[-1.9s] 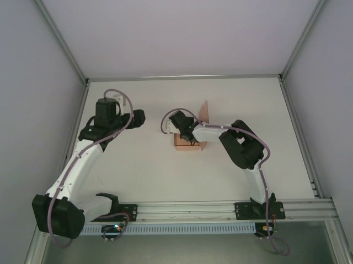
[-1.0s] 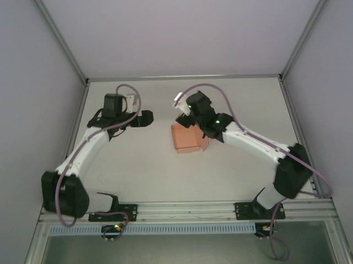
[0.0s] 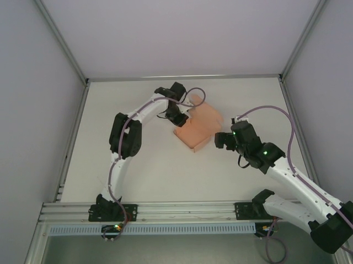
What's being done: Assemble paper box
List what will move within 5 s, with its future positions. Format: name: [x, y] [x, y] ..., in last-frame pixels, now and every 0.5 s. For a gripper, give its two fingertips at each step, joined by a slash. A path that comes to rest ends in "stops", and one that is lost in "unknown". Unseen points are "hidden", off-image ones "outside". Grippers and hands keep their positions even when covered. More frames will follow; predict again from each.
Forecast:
salmon-pink paper box: [198, 125] [186, 121] [176, 118] [176, 117] [176, 117] [177, 116] [177, 116] [177, 114] [176, 112] [172, 111] [168, 111]
robot's left gripper: [183, 123]/[183, 123] [164, 127]/[164, 127] [164, 128]/[164, 128] [160, 129]/[160, 129] [160, 127]/[169, 127] [151, 123]/[163, 123] [154, 128]/[164, 128] [161, 126]/[166, 126] [167, 127]/[169, 127] [161, 123]/[162, 123] [155, 125]/[160, 125]
robot's right gripper: [219, 134]/[240, 134] [204, 132]/[222, 133] [188, 128]/[195, 128] [190, 126]/[191, 126] [188, 124]/[194, 125] [186, 119]/[194, 119] [191, 123]/[191, 123] [192, 120]/[192, 120] [193, 119]/[193, 119] [190, 117]/[190, 117] [188, 117]/[188, 117]

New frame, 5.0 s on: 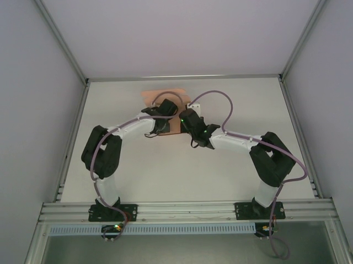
salmon-pink paper box: [168, 111] [172, 117] [176, 122] [178, 124] [178, 124] [178, 123] [179, 123] [175, 117] [168, 112] [168, 115] [173, 120]
robot's left gripper: [155, 125]/[160, 125] [148, 122]/[167, 121] [142, 124]/[160, 122] [142, 115]/[159, 119] [145, 123]/[160, 127] [141, 124]/[157, 128] [128, 127]/[146, 127] [121, 132]/[138, 127] [149, 118]/[161, 116] [150, 113]/[162, 110] [151, 118]/[164, 114]
robot's right gripper: [188, 117]/[188, 117] [192, 118]/[192, 118] [189, 132]/[190, 132] [186, 124]/[202, 122] [190, 129]/[199, 129] [191, 132]/[192, 132] [191, 132]/[193, 132] [192, 135]/[192, 135] [167, 119]/[168, 119] [165, 116]/[165, 116] [169, 117]/[170, 117]

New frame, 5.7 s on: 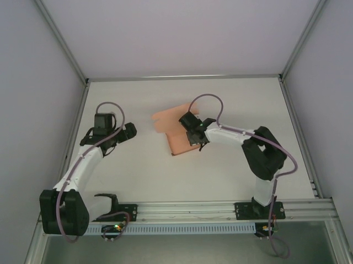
salmon-pink paper box: [180, 128] [181, 128] [181, 128] [182, 128] [182, 129] [181, 130] [181, 127] [180, 121] [176, 120] [176, 124] [174, 130]
robot's left gripper: [113, 135]/[131, 127] [123, 131]/[140, 127] [145, 117]/[160, 121] [157, 118]/[164, 122] [161, 121]/[161, 121] [161, 121]/[161, 121] [162, 118]/[162, 118] [160, 111]/[160, 111] [163, 112]/[163, 112] [163, 118]/[163, 118] [161, 128]/[163, 127]
robot's right gripper: [197, 135]/[197, 135] [192, 137]/[202, 135] [194, 118]/[210, 110] [191, 117]/[195, 104] [195, 116]/[195, 114] [198, 120]/[199, 117] [199, 113]/[199, 113] [191, 111]/[191, 111] [189, 112]/[190, 112] [187, 115]/[187, 115] [188, 125]/[188, 125]

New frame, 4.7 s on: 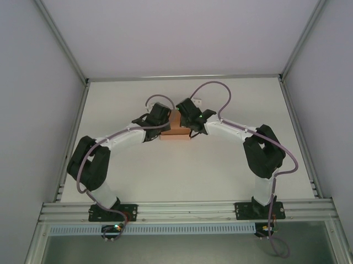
salmon-pink paper box: [175, 125] [173, 132] [170, 139] [169, 143] [170, 142] [171, 141] [172, 141] [172, 141] [172, 140] [175, 136] [175, 136]
robot's left gripper: [163, 121]/[163, 121] [159, 129]/[169, 127] [142, 135]/[162, 131] [135, 133]/[152, 124] [151, 142]/[161, 135] [154, 143]/[162, 138] [155, 142]/[163, 138] [155, 143]/[164, 138] [153, 142]/[162, 138] [162, 137]/[165, 135] [161, 137]/[163, 135]
robot's right gripper: [187, 118]/[188, 118] [187, 128]/[187, 128] [186, 133]/[186, 133] [184, 136]/[184, 136] [183, 144]/[187, 142] [182, 155]/[196, 147] [179, 134]/[195, 131] [182, 135]/[186, 135] [182, 134]/[186, 134] [182, 132]/[195, 134] [180, 130]/[190, 135]

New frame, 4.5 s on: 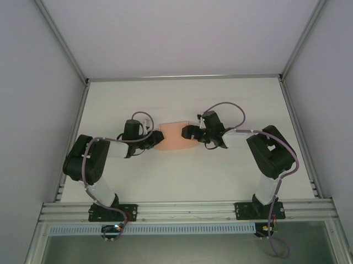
salmon-pink paper box: [175, 136] [175, 136] [174, 135] [173, 135] [174, 131] [179, 127] [183, 126] [184, 127] [182, 130] [177, 141] [176, 149]
robot's left gripper: [162, 137]/[165, 135] [161, 137]/[163, 135] [160, 138]/[162, 136] [160, 138]/[161, 136] [157, 137]/[162, 133] [153, 115]/[171, 124] [169, 126]/[180, 145] [173, 123]/[179, 135] [171, 125]/[175, 133] [169, 142]/[171, 150] [169, 146]/[172, 153]
robot's right gripper: [182, 132]/[195, 134] [180, 130]/[190, 135] [180, 131]/[191, 136] [177, 129]/[186, 135] [179, 128]/[183, 131] [190, 119]/[194, 123] [191, 118]/[195, 124] [190, 121]/[193, 128] [193, 114]/[201, 128] [201, 125]/[214, 122] [187, 134]/[194, 127]

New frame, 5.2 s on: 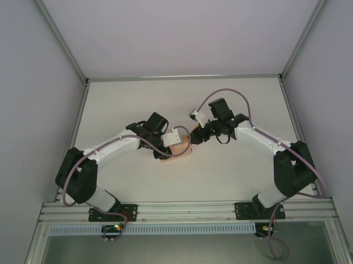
salmon-pink paper box: [176, 148] [175, 147] [175, 146] [175, 146] [175, 146] [175, 147] [174, 147] [171, 147] stops
robot's left gripper: [169, 146]/[172, 152] [169, 145]/[172, 152] [170, 143]/[173, 150] [169, 143]/[172, 150] [169, 143]/[172, 150] [169, 143]/[172, 151] [167, 139]/[173, 151] [161, 127]/[171, 139] [148, 138]/[156, 144] [150, 139]/[155, 141] [147, 139]/[154, 141]
robot's right gripper: [186, 137]/[191, 131] [188, 134]/[188, 134] [187, 132]/[187, 132] [187, 134]/[187, 134] [187, 134]/[187, 134] [189, 140]/[189, 140] [189, 139]/[189, 139] [186, 139]/[186, 139] stops

